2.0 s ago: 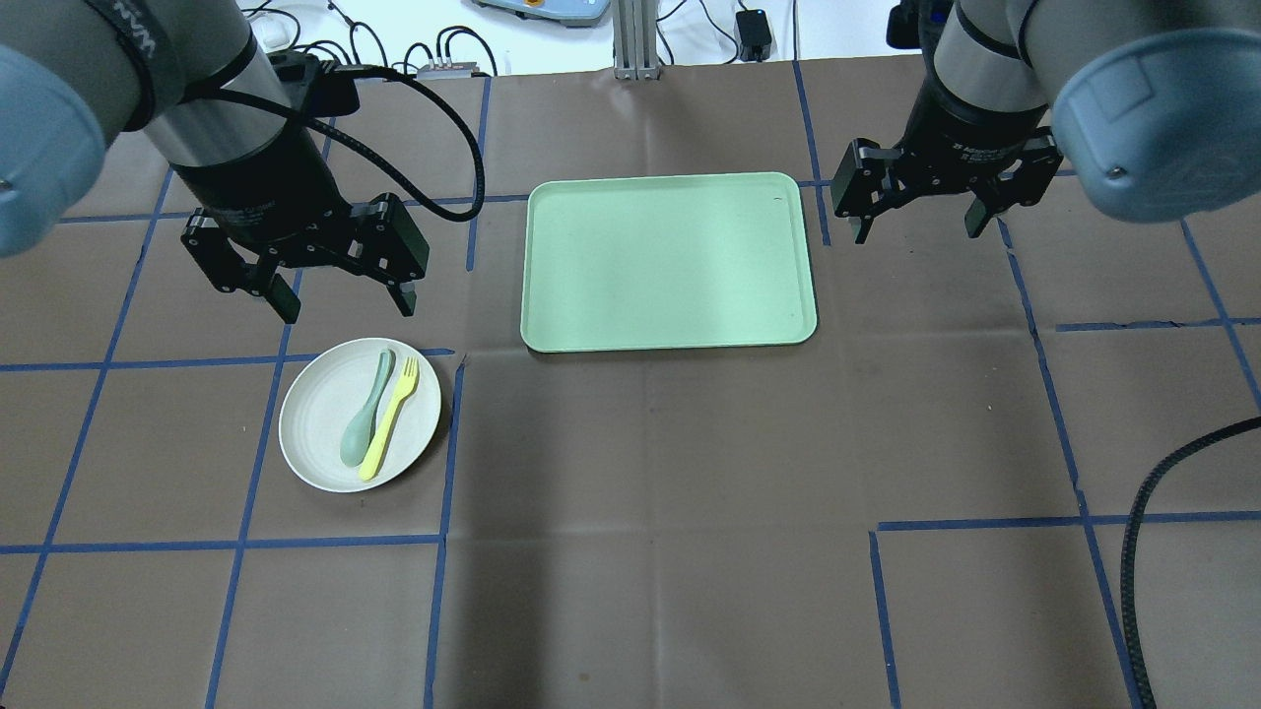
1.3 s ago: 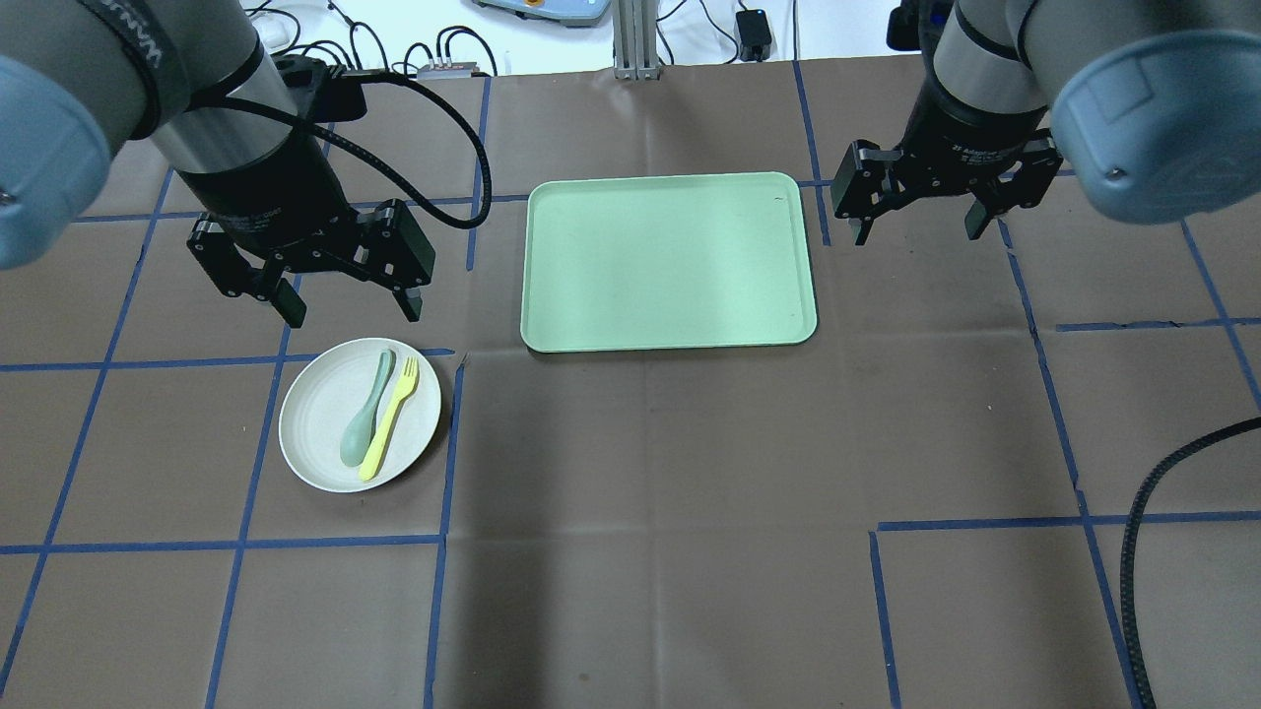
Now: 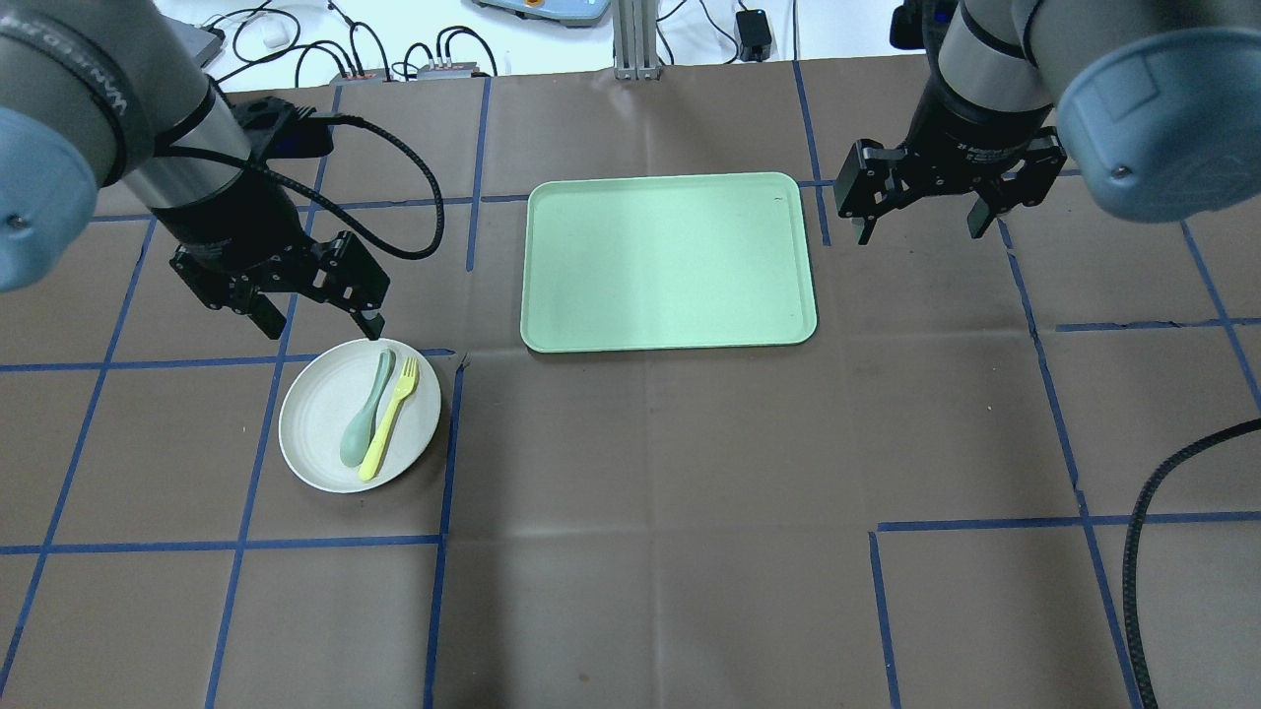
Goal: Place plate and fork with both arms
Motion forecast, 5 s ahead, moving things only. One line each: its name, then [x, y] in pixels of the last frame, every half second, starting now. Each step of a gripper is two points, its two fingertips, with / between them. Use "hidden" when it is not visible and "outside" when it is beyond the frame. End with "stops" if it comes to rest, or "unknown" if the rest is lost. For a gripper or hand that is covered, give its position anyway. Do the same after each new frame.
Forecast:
white round plate: [361, 414] [361, 414] [361, 414] [361, 414] [361, 414] [361, 417] [368, 399] [426, 359] [503, 303] [583, 253] [634, 235]
yellow plastic fork: [390, 418] [390, 418] [390, 418] [390, 418] [390, 418] [385, 432] [392, 415] [451, 371] [531, 313] [605, 260] [656, 240]
pale green spoon: [365, 414] [365, 414] [365, 414] [365, 414] [365, 414] [365, 420] [368, 412] [427, 374] [504, 319] [582, 266] [633, 247]
robot's left gripper: [285, 332]/[376, 332] [250, 364]/[321, 366] [244, 378]/[301, 377] [254, 405]/[304, 400] [271, 420]/[305, 417] [289, 424]/[295, 423] [297, 405]/[298, 404] [345, 380]/[347, 380] [430, 327]/[432, 326] [523, 270]/[525, 269] [570, 265]/[572, 264]

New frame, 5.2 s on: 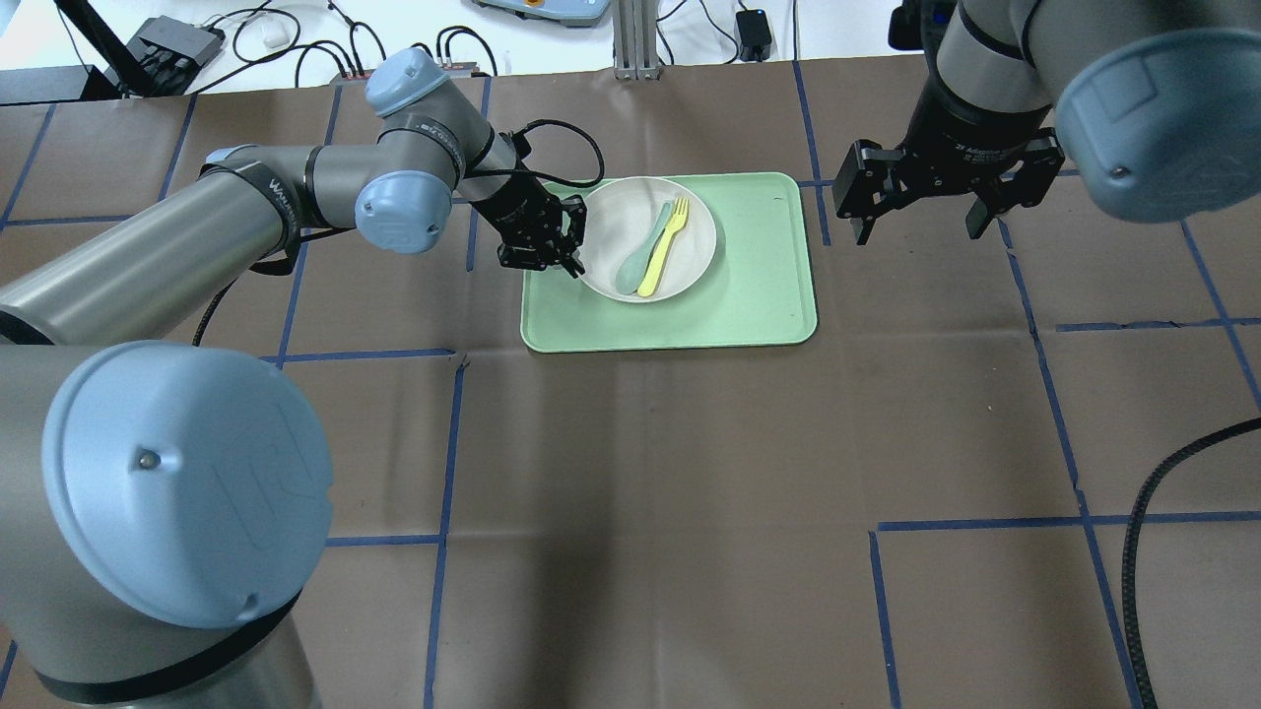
robot's left gripper: [576, 269]/[578, 268] [586, 273]/[588, 271] [575, 275]/[594, 262] [526, 270]/[582, 230] [447, 271]/[519, 242] [349, 259]/[440, 245] [243, 263]/[357, 261] [208, 271]/[319, 276] [218, 271]/[326, 278] [229, 276]/[336, 281] [230, 276]/[336, 280]
robot's right gripper: [864, 235]/[967, 230] [862, 235]/[965, 230] [862, 235]/[965, 230] [863, 235]/[966, 230] [861, 232]/[964, 227] [825, 205]/[923, 203] [699, 194]/[782, 195] [664, 216]/[731, 220] [675, 235]/[710, 238] [667, 240]/[700, 243] [659, 249]/[691, 252]

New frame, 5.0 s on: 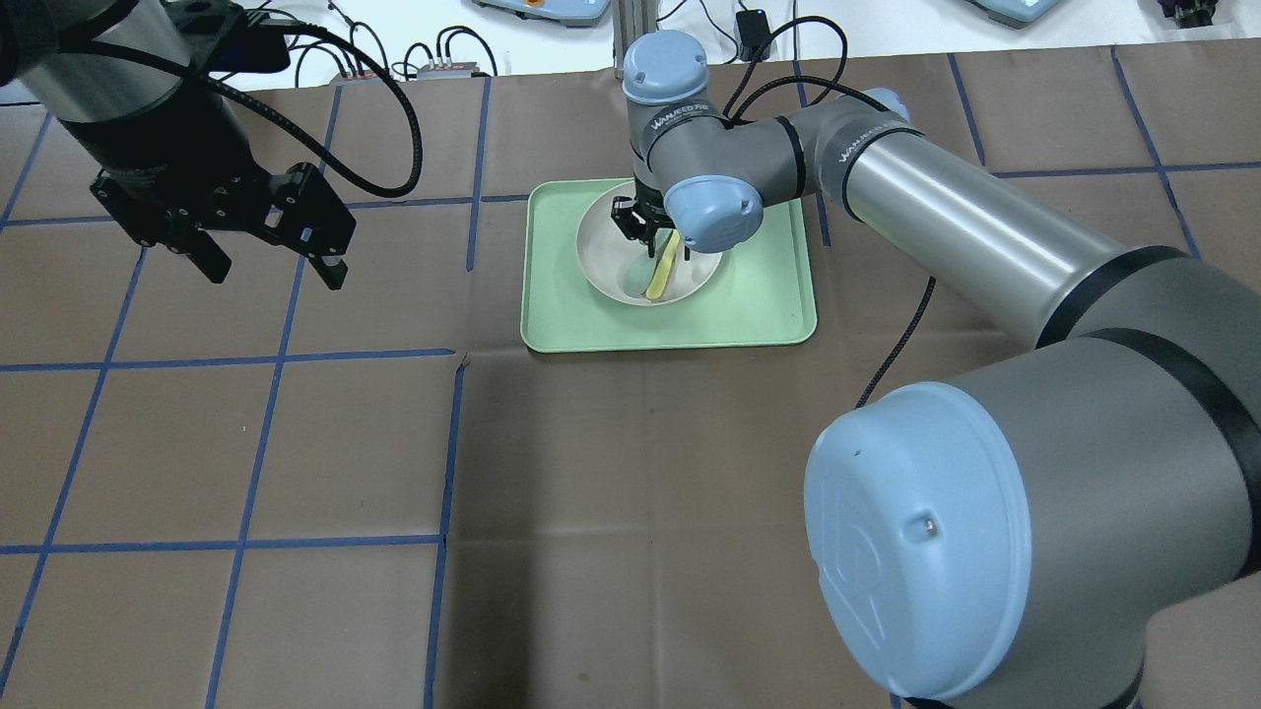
yellow plastic fork: [672, 248] [672, 248] [672, 248] [672, 248] [673, 248] [676, 248] [677, 238] [701, 220] [749, 210] [769, 220] [767, 236]
robot's right gripper: [658, 249]/[691, 252] [658, 246]/[691, 249] [663, 246]/[695, 249] [665, 250]/[696, 252] [670, 252]/[690, 254] [677, 252]/[683, 253] [676, 241]/[683, 242] [692, 221]/[699, 221] [749, 206]/[756, 206] [770, 231]/[777, 231] [765, 242]/[772, 242]

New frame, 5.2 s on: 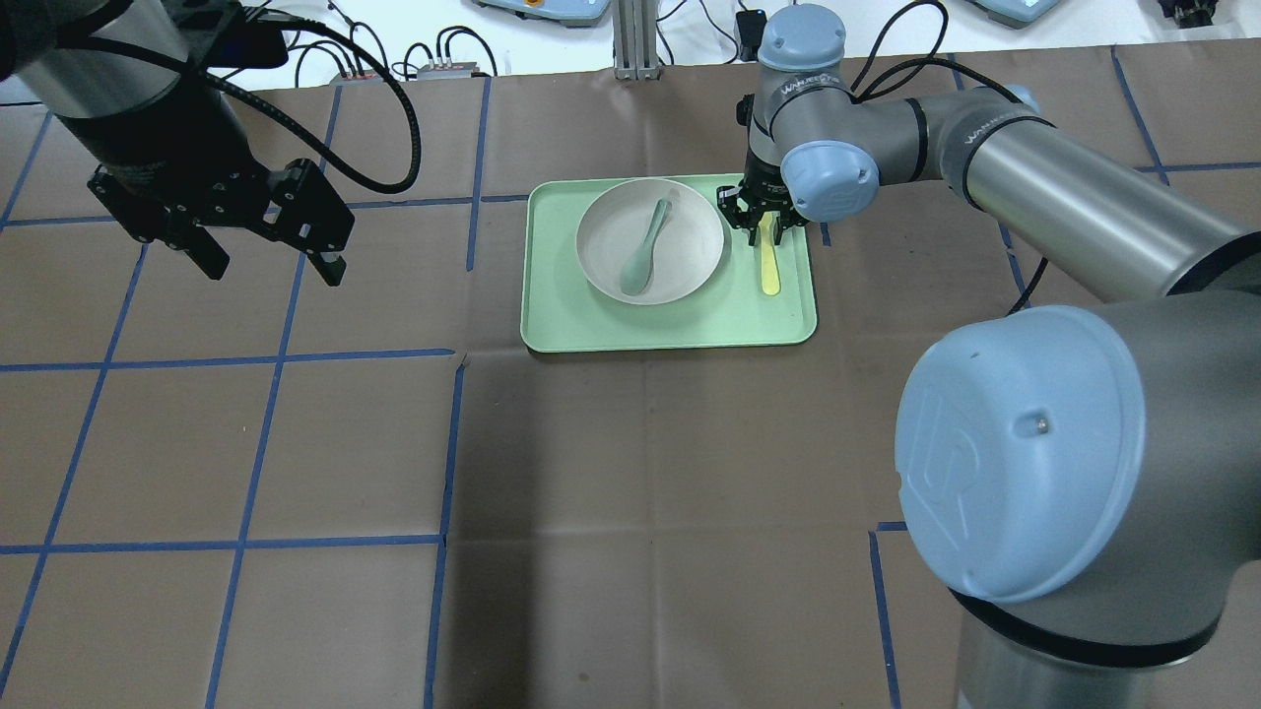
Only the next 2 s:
robot's right gripper: [761, 237]/[774, 237] [743, 212]/[807, 211] [792, 187]/[868, 182] [852, 199]/[944, 192] [870, 216]/[969, 208]

